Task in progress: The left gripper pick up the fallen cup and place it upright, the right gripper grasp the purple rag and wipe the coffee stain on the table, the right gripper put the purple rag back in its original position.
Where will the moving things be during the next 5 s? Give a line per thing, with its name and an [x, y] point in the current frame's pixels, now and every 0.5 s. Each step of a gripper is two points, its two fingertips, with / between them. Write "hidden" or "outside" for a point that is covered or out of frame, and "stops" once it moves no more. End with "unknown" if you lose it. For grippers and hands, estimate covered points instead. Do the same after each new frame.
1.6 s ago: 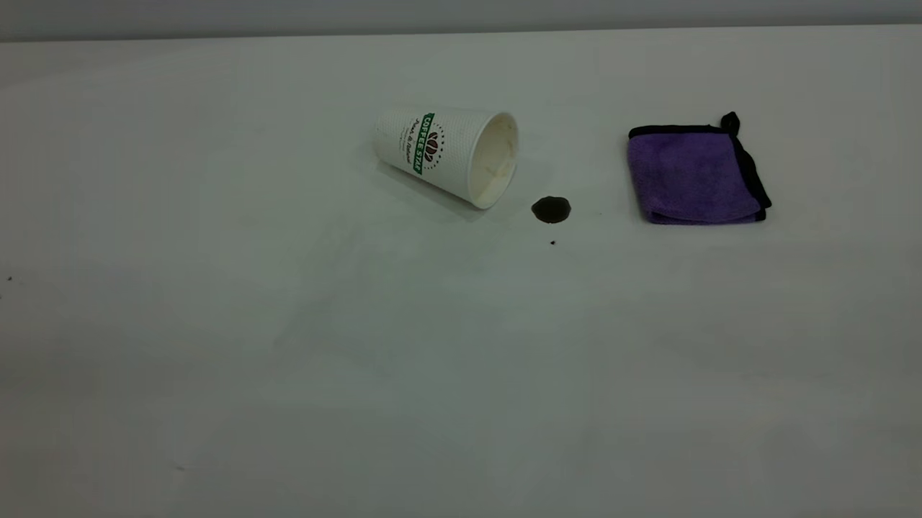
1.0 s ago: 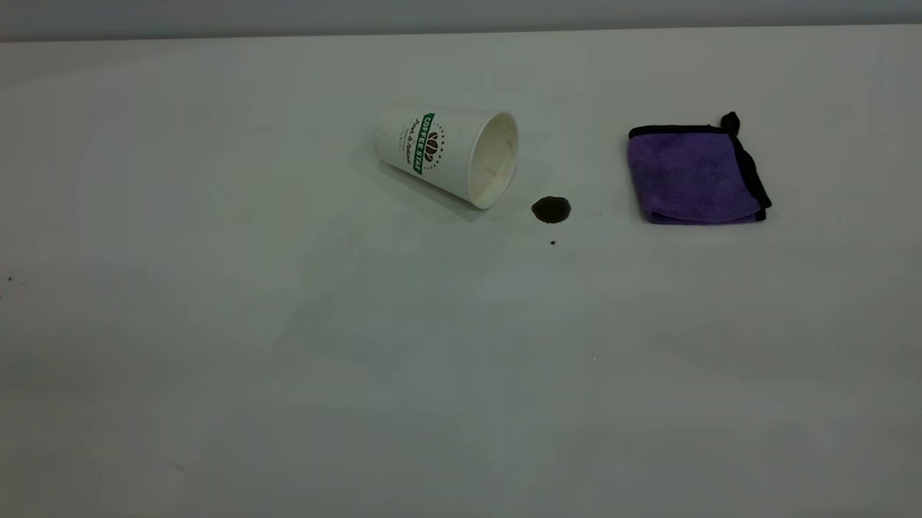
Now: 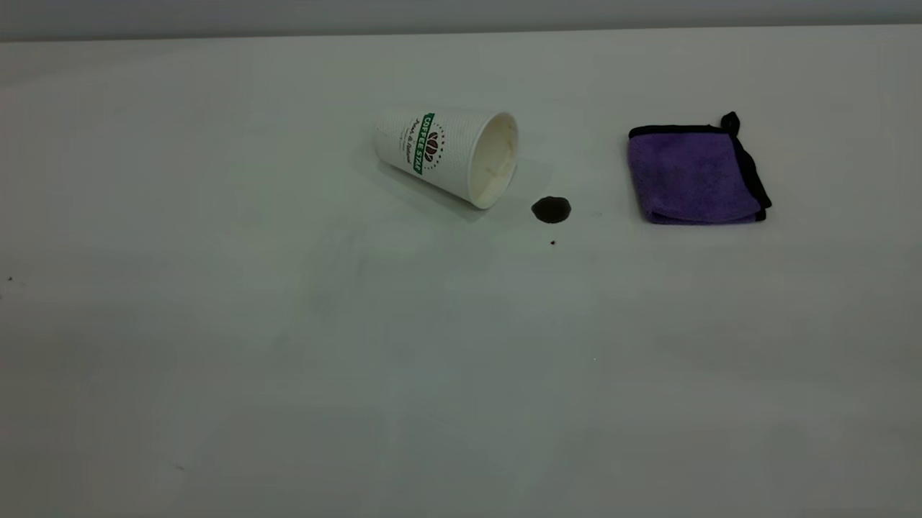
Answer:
white paper cup: [448, 154] [448, 154] [448, 154] [448, 154] [448, 154] [448, 154] [448, 154] [445, 154] [434, 147] [416, 137] [393, 129]
robot's left gripper: outside outside outside [242, 82]/[304, 101] [419, 88]/[472, 118] [473, 76]/[521, 117] [455, 81]/[502, 121] [438, 104]/[481, 144] [431, 115]/[452, 133] [384, 94]/[384, 94] [342, 77]/[342, 77]

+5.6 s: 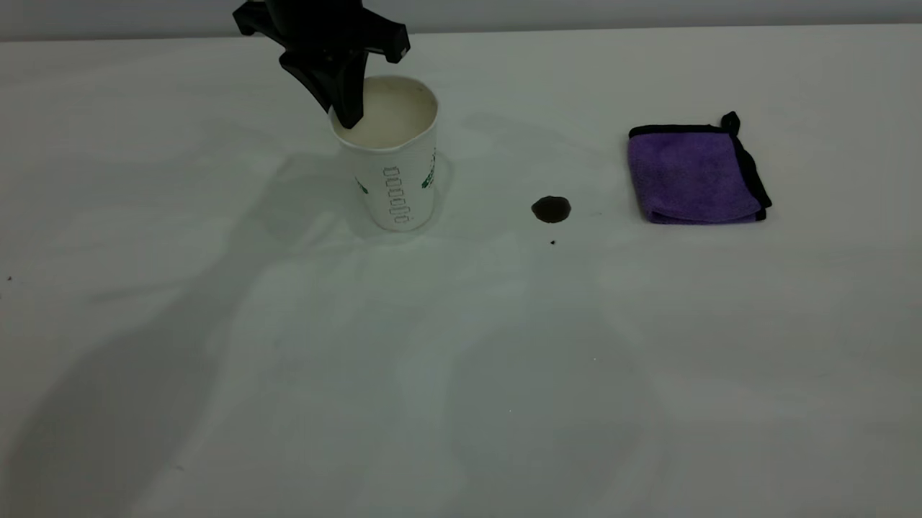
robot's left gripper: [349, 119]/[349, 119] [340, 124]/[364, 129] outside/[350, 6] outside outside outside outside stops

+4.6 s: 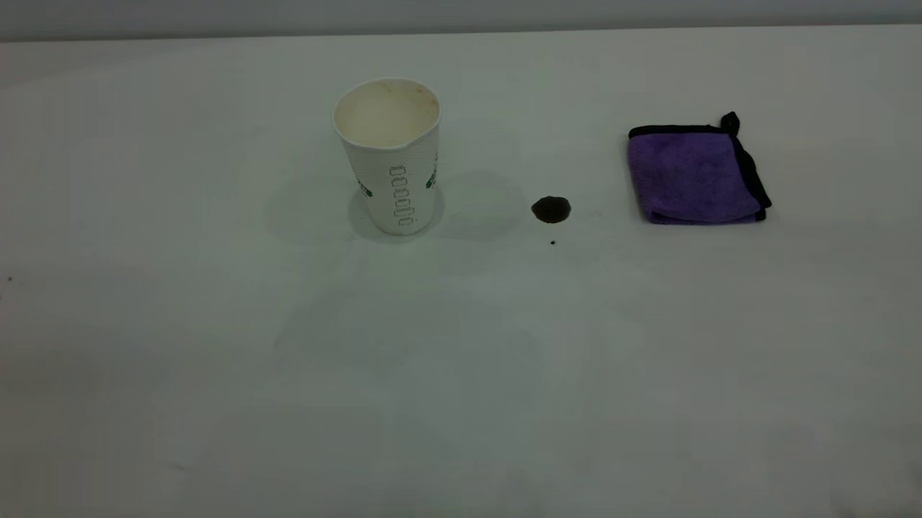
purple rag: [697, 174] [697, 174] [697, 174] [697, 174] [697, 175] [631, 183] [569, 191] [542, 213] [548, 220] [648, 170] [723, 204]
robot's right gripper: outside [899, 73]/outside [731, 165]/[790, 148] [677, 146]/[725, 126] [685, 190]/[729, 171] [658, 192]/[662, 191] [581, 194]/[585, 193] [545, 240]/[549, 239] [546, 227]/[551, 226] [657, 178]/[661, 177] [750, 221]/[756, 220]

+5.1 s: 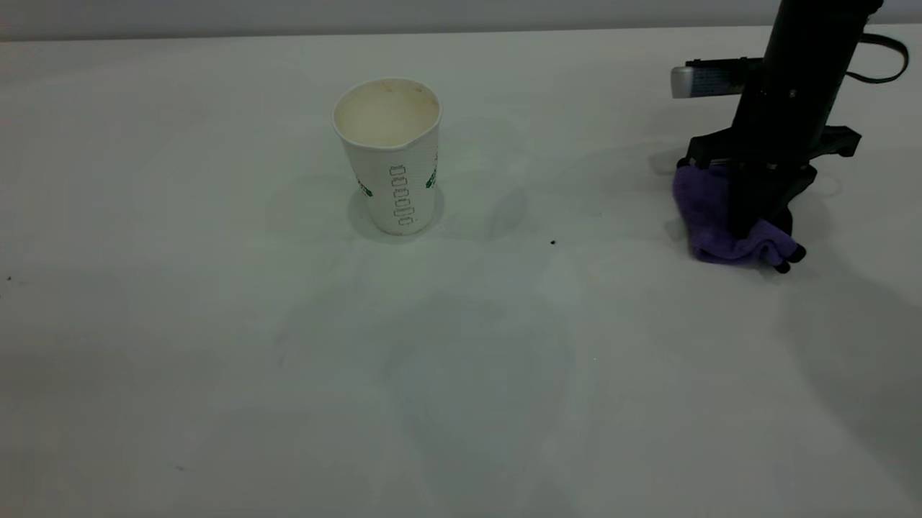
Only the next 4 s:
robot's right gripper: [742, 228]/[748, 227] [725, 238]/[765, 236] [732, 79]/[783, 80] [855, 64]/[915, 67] outside outside outside outside outside

